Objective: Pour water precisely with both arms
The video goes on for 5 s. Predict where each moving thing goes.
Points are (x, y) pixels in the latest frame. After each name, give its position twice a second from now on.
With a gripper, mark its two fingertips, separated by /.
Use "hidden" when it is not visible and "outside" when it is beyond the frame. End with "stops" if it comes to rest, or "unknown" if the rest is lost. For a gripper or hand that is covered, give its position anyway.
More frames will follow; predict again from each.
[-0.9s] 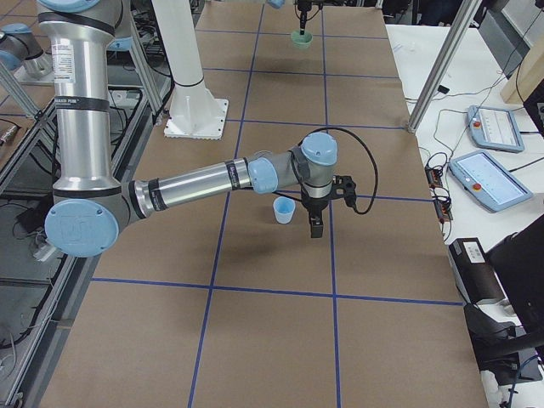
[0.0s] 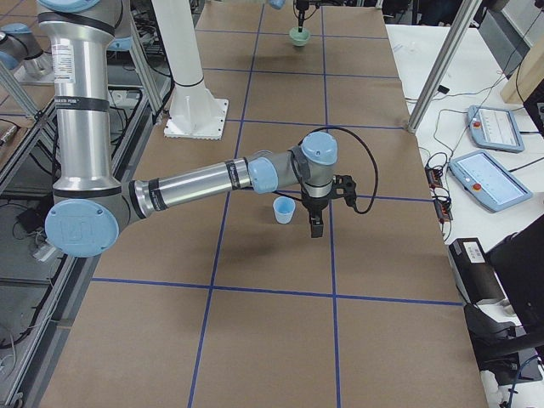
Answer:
robot's left gripper: (300, 32)/(300, 32) (301, 28)/(300, 31) (310, 18)/(309, 25) (329, 2)/(328, 9) outside outside outside outside outside stops
robot's right gripper: (311, 211)/(315, 236) (311, 211)/(315, 235) (311, 212)/(314, 236) (309, 215)/(313, 239) (308, 221)/(311, 247) (303, 234)/(301, 263) (298, 242)/(294, 270) (298, 241)/(294, 270) (299, 241)/(295, 270) (295, 252)/(290, 281) (288, 259)/(284, 290)

